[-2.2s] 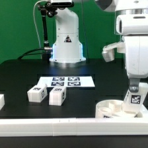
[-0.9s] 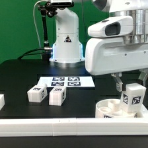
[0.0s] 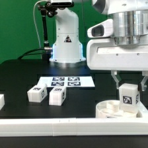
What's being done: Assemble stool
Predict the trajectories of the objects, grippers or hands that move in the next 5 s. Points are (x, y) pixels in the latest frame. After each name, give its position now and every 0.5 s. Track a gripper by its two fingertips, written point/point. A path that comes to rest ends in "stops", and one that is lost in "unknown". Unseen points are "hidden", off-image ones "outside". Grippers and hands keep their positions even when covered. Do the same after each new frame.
gripper: (124, 89)/(139, 90) (126, 88)/(137, 91) (131, 88)/(137, 91) (133, 87)/(136, 92) (130, 82)/(140, 88) (128, 79)/(144, 83) (127, 78)/outside (124, 80)/outside (124, 81)/outside (126, 83)/outside (129, 84)/(141, 77)

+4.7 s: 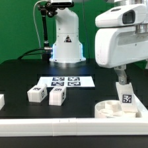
white stool leg: (127, 98) (127, 98) (127, 98) (127, 98) (126, 98) (126, 98) (125, 98) (126, 98) (127, 98) (129, 98) (132, 98)
gripper: (127, 83)/(146, 77) (130, 84)/(138, 77) (132, 87)/(133, 80) (128, 93)/(129, 85) (127, 94)/(128, 87) (126, 92)/(127, 88) (121, 92)/(129, 88) (119, 91)/(132, 89) (120, 90)/(135, 90) (123, 89)/(137, 91) (127, 89)/(138, 91)

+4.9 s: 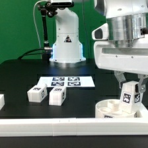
white stool leg: (131, 98) (133, 98) (135, 98) (134, 98) stops
gripper: (126, 89)/(138, 91) (129, 88)/(138, 92) (133, 88)/(138, 92) (137, 88)/(136, 93) (139, 87)/(136, 94) (128, 80)/(133, 86) (128, 75)/(136, 82) (104, 76)/(118, 81) (98, 76)/(117, 80) (82, 81)/(108, 81) (80, 82)/(107, 81)

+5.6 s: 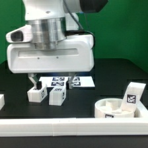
white stool leg: (38, 93) (38, 93) (38, 93) (38, 93) (38, 93) (38, 93) (38, 92) (39, 91) stops
gripper: (40, 89)/(65, 89) (35, 90)/(59, 90) (35, 91)/(58, 92) (42, 91)/(64, 91) (41, 93)/(63, 93) (42, 93)/(64, 94) (44, 95)/(66, 96) (46, 98)/(67, 98) (47, 99)/(68, 100) (53, 99)/(65, 99) (53, 98)/(64, 99)

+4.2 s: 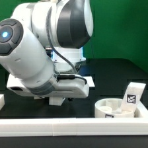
white stool leg: (58, 95) (58, 93) (60, 90) (75, 79) (77, 78) (78, 82) (82, 82) (85, 82) (91, 84) (100, 86) (104, 88)
gripper: (48, 99)/(69, 99) (53, 99)/(64, 99) (55, 91)/(66, 91) (74, 79)/(86, 79) (71, 85)/(84, 85) (71, 84)/(85, 83) (72, 85)/(87, 84) (76, 82)/(91, 82) (84, 83)/(100, 83) (87, 84)/(103, 83) (97, 87)/(113, 87)

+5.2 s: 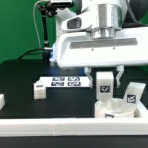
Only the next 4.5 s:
white stool leg: (105, 89) (106, 91) (106, 94) stops
gripper: (97, 88)/(112, 87) (97, 90)/(113, 90) (98, 94)/(114, 94) (99, 94)/(115, 93) (99, 93)/(114, 93) (99, 93)/(115, 93) (99, 93)/(114, 93) (100, 92)/(115, 92) (100, 93)/(115, 93) (99, 93)/(115, 93)

